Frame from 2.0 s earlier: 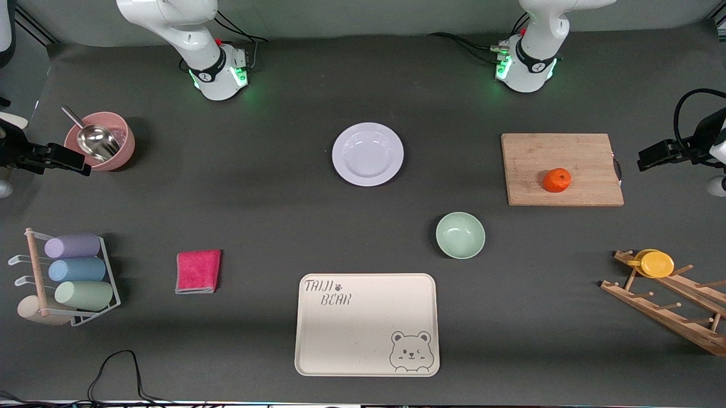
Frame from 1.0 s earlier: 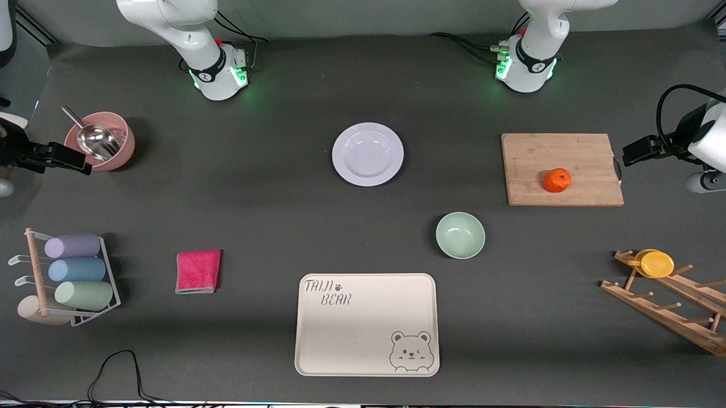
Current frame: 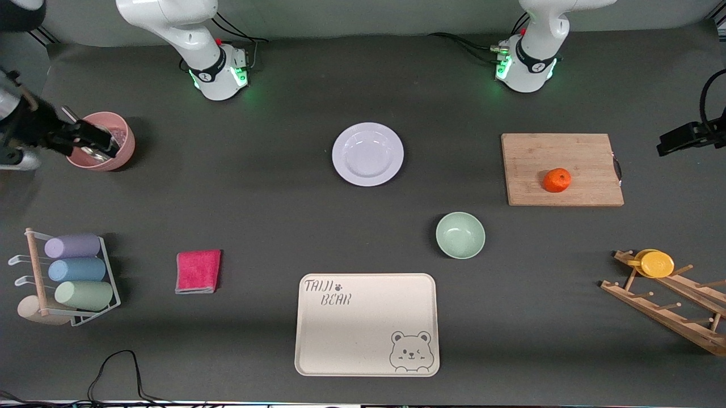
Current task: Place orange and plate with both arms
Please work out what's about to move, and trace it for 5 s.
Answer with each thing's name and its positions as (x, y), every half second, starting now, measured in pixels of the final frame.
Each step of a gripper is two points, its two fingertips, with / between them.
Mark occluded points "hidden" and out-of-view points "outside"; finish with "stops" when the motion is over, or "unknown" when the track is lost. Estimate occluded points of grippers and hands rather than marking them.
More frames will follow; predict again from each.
orange: (556, 180) (556, 180) (556, 180) (556, 180) (556, 180) (556, 180) (556, 180) (597, 157) (588, 148) (518, 161) hidden
robot's left gripper: (663, 150)/(715, 143) (669, 130)/(720, 122) (603, 142)/(643, 139) (565, 171)/(598, 168) (548, 184)/(578, 182) (542, 180)/(571, 178) (545, 181)/(567, 180) (567, 168)/(593, 166) (605, 137)/(640, 134) (458, 163)/(487, 155) (380, 155)/(405, 147)
robot's right gripper: (74, 152)/(115, 154) (110, 115)/(152, 116) (141, 109)/(178, 108) (208, 131)/(234, 123) (252, 139)/(267, 126) (276, 154)/(284, 139) (288, 159)/(293, 146) (293, 159)/(297, 147) (294, 159)/(298, 148) stops

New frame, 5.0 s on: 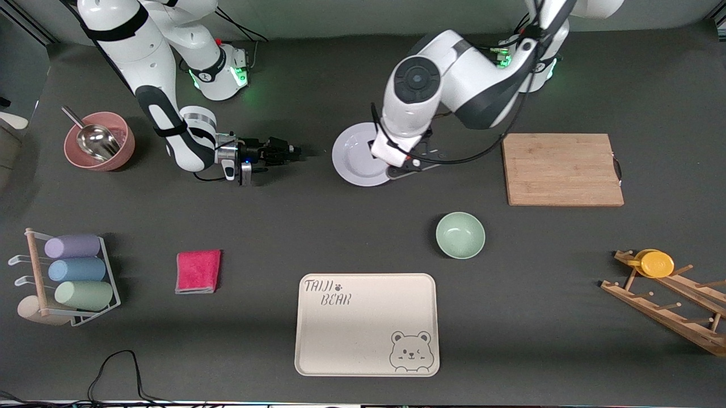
robot's left gripper: (384, 156)/(409, 147) (366, 156)/(388, 147) (365, 167)/(385, 159) (359, 168)/(378, 160) (357, 168)/(383, 156) (376, 175)/(404, 161) (475, 201)/(511, 189) (595, 190)/(637, 182) (627, 171)/(672, 162) (629, 161)/(675, 152) (629, 162)/(675, 153)
robot's right gripper: (299, 157)/(301, 151) (299, 157)/(301, 151) (299, 158)/(301, 152) (299, 159)/(301, 153) (300, 160)/(302, 154) (312, 159)/(314, 154) (327, 162)/(328, 156) (340, 165)/(341, 159) (344, 162)/(344, 162) (340, 170)/(340, 169) (330, 165)/(330, 164)

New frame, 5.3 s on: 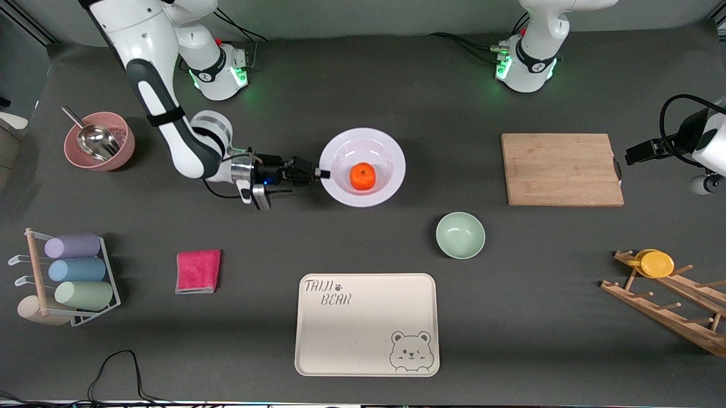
orange: (362, 177) (366, 242) (367, 287) (366, 318) (364, 319) stops
pale lavender plate: (362, 167) (366, 231) (368, 276) (369, 308) (367, 309) stops
robot's left gripper: (630, 160)/(676, 151) (636, 161)/(683, 151) (640, 154)/(687, 144) (643, 151)/(691, 143) (644, 147)/(693, 138) (650, 140)/(700, 132) (657, 131)/(709, 123) (668, 121)/(723, 112) (675, 116)/outside (673, 111)/outside (656, 123)/(711, 117)
robot's right gripper: (330, 175)/(330, 174) (335, 238)/(335, 237) (335, 289)/(335, 289) (333, 313)/(333, 313) (333, 313)/(333, 313) (331, 313)/(332, 313) (330, 314)/(333, 313) (327, 313)/(332, 311) (302, 312)/(309, 311) (253, 281)/(266, 277) (176, 248)/(199, 240)

